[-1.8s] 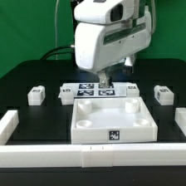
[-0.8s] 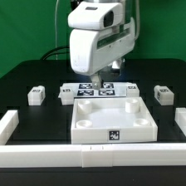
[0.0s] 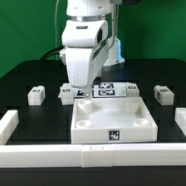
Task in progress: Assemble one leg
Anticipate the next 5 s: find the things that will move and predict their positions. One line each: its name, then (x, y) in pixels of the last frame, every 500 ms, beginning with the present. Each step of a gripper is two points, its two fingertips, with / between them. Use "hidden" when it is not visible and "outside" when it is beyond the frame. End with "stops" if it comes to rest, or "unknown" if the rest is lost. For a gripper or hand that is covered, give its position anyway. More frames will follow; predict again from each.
white square tabletop: (112, 119) (112, 119) (112, 119) (112, 119) (112, 120) (110, 120) (114, 122) (126, 125) (140, 127) (142, 127) (143, 127)
gripper: (89, 98)/(95, 86) (93, 104)/(93, 94) (100, 105)/(101, 95) (107, 110)/(106, 100) (107, 109)/(107, 103) (106, 106)/(106, 105) (106, 106)/(106, 105) (121, 111)/(121, 110) (136, 112)/(135, 111) (136, 113)/(135, 110) (137, 117)/(133, 106)

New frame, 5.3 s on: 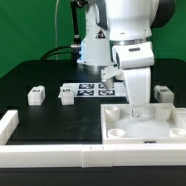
gripper: (137, 117)/(133, 106) (133, 96)/(132, 89) (129, 94)/(134, 87) (123, 94)/(143, 88) (135, 91)/(161, 87) (146, 90)/(171, 86) (148, 87)/(173, 83) (151, 87)/(175, 81) (152, 96)/(176, 91) (155, 96)/(173, 92) (158, 95)/(169, 93)

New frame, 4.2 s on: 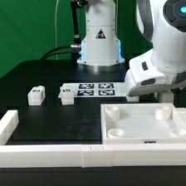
white table leg with tags: (164, 95) (164, 95) (164, 95) (166, 83) (167, 78) (165, 77) (161, 77) (163, 69) (165, 70) (179, 77) (184, 87)
gripper: (152, 97)/(176, 92) (158, 96)/(169, 93) (158, 95)/(169, 93) (159, 75)/(170, 73) (161, 79)/(172, 77) (156, 78)/(168, 75) (150, 79)/(163, 78) (154, 70)/(167, 68) (156, 70)/(169, 68) (178, 82)/outside (177, 83)/outside

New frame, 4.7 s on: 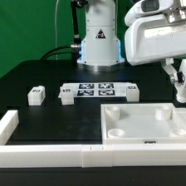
white table leg with tags: (184, 80) (184, 92) (184, 104) (184, 107) (182, 110) (180, 111) (174, 111) (173, 111) (175, 114) (182, 112) (184, 111)
gripper: (181, 82)/outside (164, 94)/(178, 92) (177, 107)/outside (179, 109)/outside (173, 113)/outside (170, 115)/(184, 112) (162, 118)/outside (161, 119)/outside (165, 111)/outside (172, 111)/outside (164, 114)/outside

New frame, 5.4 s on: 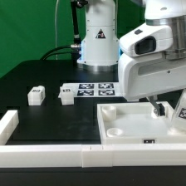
white square tabletop: (142, 126) (142, 126) (144, 124) (144, 124) (144, 125) (145, 127) stops
white table leg with tags: (184, 111) (183, 111) (180, 113) (180, 113) (173, 113) (173, 114) (182, 115) (184, 115) (184, 115) (184, 115) (182, 115)
gripper: (164, 114)/outside (166, 116)/outside (174, 115)/outside (173, 115)/outside (164, 114)/(181, 115) (166, 112)/(176, 116) (184, 111)/outside (181, 110)/outside (174, 111)/outside (166, 117)/outside (170, 118)/outside

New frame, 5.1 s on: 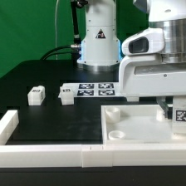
gripper: (170, 118)/outside (173, 118)/outside (175, 116)/outside (178, 116)/(182, 122) (175, 114)/(184, 124) (168, 115)/outside (163, 119)/outside (167, 120)/outside (170, 120)/outside (173, 118)/outside (177, 117)/(184, 123)

